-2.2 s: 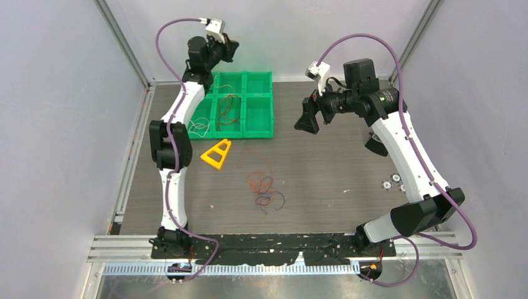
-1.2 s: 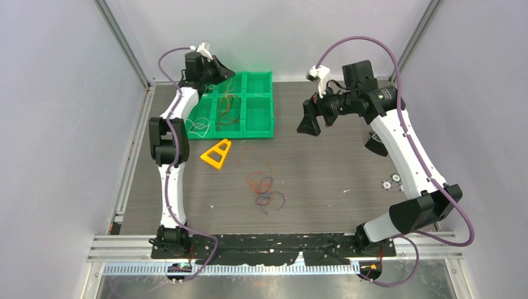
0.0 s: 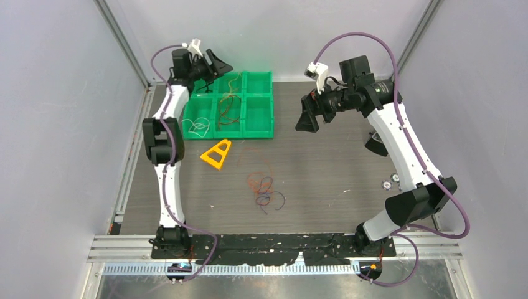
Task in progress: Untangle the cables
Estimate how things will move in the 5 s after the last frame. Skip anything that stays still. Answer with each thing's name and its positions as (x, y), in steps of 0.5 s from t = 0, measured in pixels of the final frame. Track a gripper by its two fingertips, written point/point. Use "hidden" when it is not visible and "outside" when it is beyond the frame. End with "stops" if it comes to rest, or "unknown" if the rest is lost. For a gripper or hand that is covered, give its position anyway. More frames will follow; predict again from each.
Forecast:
robot's left gripper: (224, 73)/(231, 67) (206, 84)/(214, 88) (225, 97)/(229, 103) (225, 98)/(225, 98) (226, 86)/(230, 92) (226, 91)/(229, 95) (227, 97)/(228, 98) (227, 90)/(227, 90) (223, 79)/(224, 79) (223, 83)/(224, 82) (231, 91)/(232, 91)

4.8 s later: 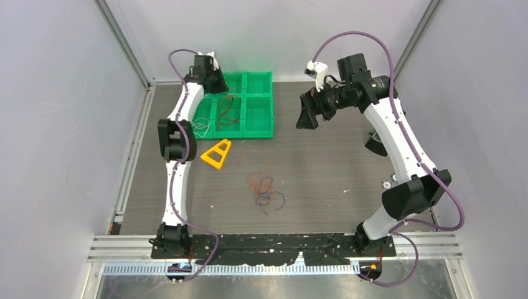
orange cable: (257, 175) (257, 175) (257, 175) (257, 175) (257, 175) (258, 179) (260, 180) (259, 175) (242, 173) (222, 173) (215, 180)
purple cable: (268, 195) (268, 195) (268, 195) (268, 195) (268, 195) (270, 196) (277, 193) (288, 187) (280, 182) (342, 142) (326, 135)
robot's left gripper: (229, 90)/(229, 89) (224, 90)/(236, 88) (205, 60)/(228, 65) (224, 142)/(230, 162) (238, 176)/(245, 195) (244, 177)/(253, 183) (253, 182)/(263, 183) (253, 182)/(253, 182) (221, 171)/(222, 171) (194, 166)/(195, 167) (196, 161)/(210, 174)
robot's right gripper: (297, 126)/(311, 114) (297, 126)/(311, 114) (297, 129)/(310, 115) (282, 180)/(286, 163) (272, 202)/(275, 187) (271, 199)/(271, 197) (271, 195)/(271, 195) (278, 188)/(279, 187) (308, 180)/(308, 180) (353, 134)/(353, 134) (344, 121)/(344, 121)

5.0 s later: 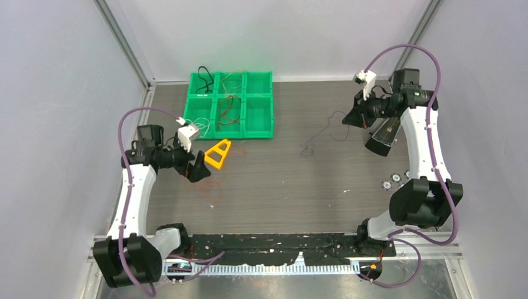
orange cable: (215, 180) (213, 181) (213, 181) (213, 181) (213, 181) (213, 181) (213, 181) (214, 183) (240, 153) (256, 132) (259, 121)
purple cable: (324, 135) (287, 115) (261, 109) (260, 119) (260, 124) stops
robot's left gripper: (196, 159)/(211, 173) (198, 147)/(214, 162) (191, 147)/(210, 160) (189, 147)/(209, 160) (188, 150)/(208, 162) (187, 161)/(198, 179) (200, 177)/(200, 198) (205, 190)/(205, 190) (232, 145)/(233, 146) (250, 121)/(250, 122) (249, 93)/(249, 93)
robot's right gripper: (342, 121)/(342, 121) (288, 100)/(289, 99) (266, 89)/(267, 88) (257, 115)/(257, 115) (255, 124)/(258, 118) (251, 111)/(263, 94) (277, 133)/(289, 119) (286, 128)/(299, 115) (277, 131)/(287, 117) (251, 140)/(253, 122) (261, 120)/(261, 119)

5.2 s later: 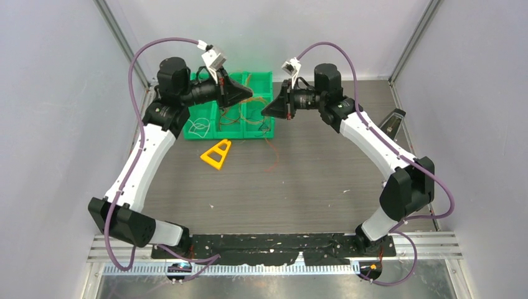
orange cable: (259, 118) (257, 113) (258, 116) (257, 113) (254, 98) (254, 78) (256, 65) (257, 80) (255, 84) stops
robot's left gripper: (252, 92)/(252, 93) (260, 109)/(263, 119) (265, 103)/(269, 110) (267, 107)/(267, 107) (257, 85)/(257, 85) (260, 50)/(260, 51) (263, 47)/(263, 47) (263, 66)/(264, 67) (262, 72)/(262, 73) (258, 76)/(265, 79) (260, 82)/(268, 87)
robot's right gripper: (261, 114)/(261, 113) (259, 98)/(260, 98) (257, 95)/(257, 95) (264, 94)/(264, 94) (274, 114)/(281, 104) (283, 118)/(293, 108) (300, 120)/(312, 112) (303, 118)/(316, 111) stops

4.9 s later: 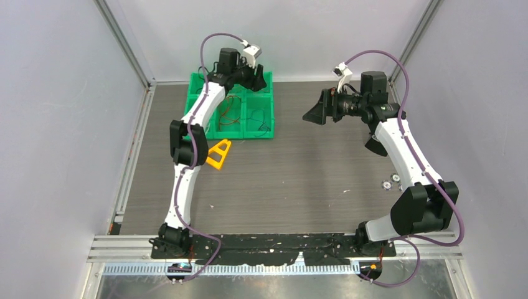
robot's left gripper: (259, 80)/(267, 85) (246, 66)/(254, 70) (238, 75)/(248, 71) (237, 84)/(246, 81) (243, 86)/(252, 82) (237, 79)/(249, 77) (239, 79)/(250, 77) (253, 79)/(254, 79) (254, 83)/(259, 81) (244, 78)/(263, 76) (226, 63)/(248, 68)

